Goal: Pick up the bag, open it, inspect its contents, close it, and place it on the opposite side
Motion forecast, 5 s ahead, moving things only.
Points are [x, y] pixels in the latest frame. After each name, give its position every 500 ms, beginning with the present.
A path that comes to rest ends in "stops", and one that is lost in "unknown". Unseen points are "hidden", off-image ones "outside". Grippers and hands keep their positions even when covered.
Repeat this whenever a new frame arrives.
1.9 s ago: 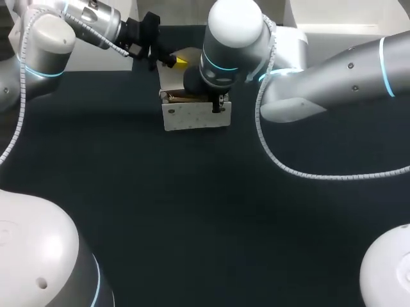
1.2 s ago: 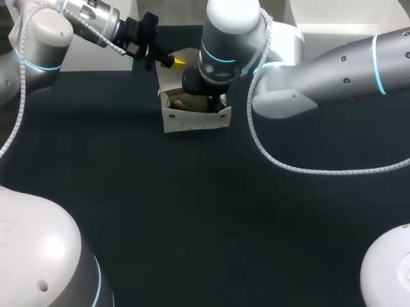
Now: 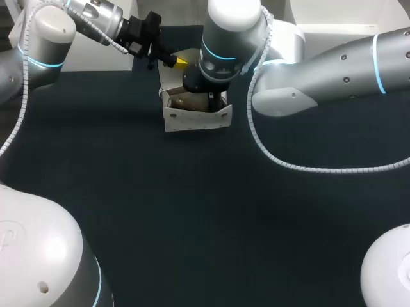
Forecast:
robot's left gripper: [182, 61] [182, 60] [185, 59] [188, 63] [186, 70] [188, 72] [190, 75] [191, 75] stops
robot's right gripper: [210, 95] [211, 80] [215, 78] [215, 89] [216, 96] [212, 103] [216, 116] [219, 118] [219, 115] [219, 113] [219, 112]

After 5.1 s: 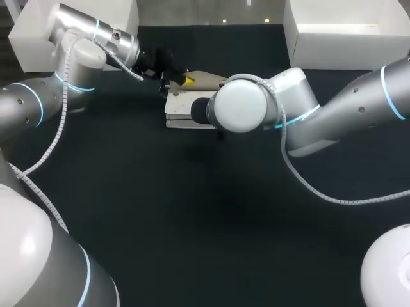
robot's left gripper: [190, 78] [190, 83] [191, 87] [188, 83] [186, 97] [185, 97] [185, 96] [182, 98] [184, 98] [187, 97] [181, 97]

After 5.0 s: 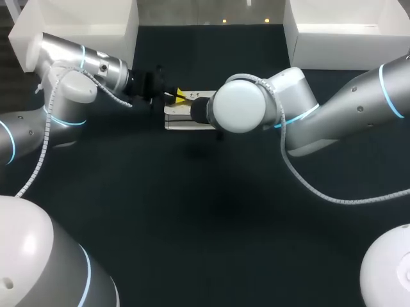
robot's left gripper: [181, 97] [186, 98] [185, 96] [183, 99] [188, 98] [187, 101] [189, 99] [183, 97] [186, 98] [184, 93] [176, 85]

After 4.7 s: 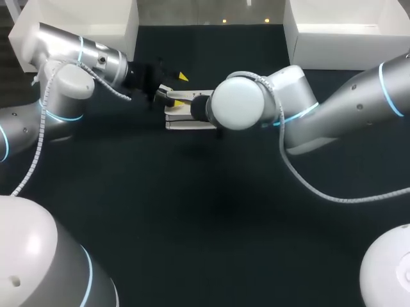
robot's left gripper: [182, 90] [170, 81] [160, 76] [160, 75] [162, 74] [157, 76] [156, 79] [157, 81] [156, 87] [159, 91] [163, 94]
robot's right gripper: [219, 110] [220, 96] [225, 82] [223, 78] [226, 78] [235, 72] [238, 78] [242, 80] [239, 86] [235, 93] [232, 94]

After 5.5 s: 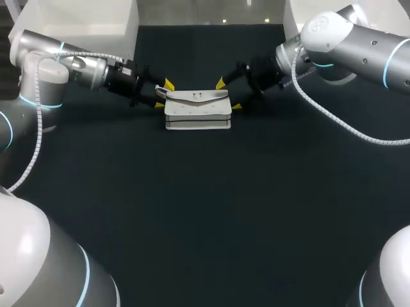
robot's left gripper: [166, 95] [167, 97] [167, 96] [168, 97] [168, 98] [167, 98] [168, 99] [165, 97] [165, 104] [165, 106] [159, 105]
robot's right gripper: [227, 97] [226, 99] [231, 98] [224, 99] [225, 98] [227, 97] [227, 99] [235, 94] [251, 91] [253, 91] [261, 89]

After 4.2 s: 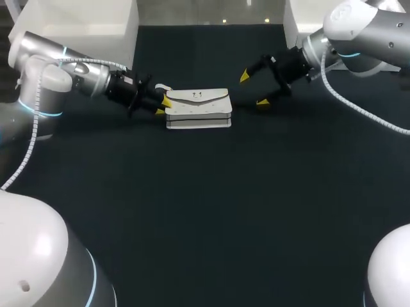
white handbag: [199, 109] [194, 109] [190, 108] [182, 107] [159, 104] [138, 101] [124, 99] [108, 95] [92, 94] [80, 92] [74, 91]
robot's left gripper: [165, 107] [164, 105] [156, 104] [152, 101] [122, 96] [104, 96] [92, 93] [74, 89] [58, 89] [46, 89] [39, 89]
robot's right gripper: [253, 91] [255, 90] [262, 88] [265, 90] [282, 77] [301, 73] [312, 69] stops

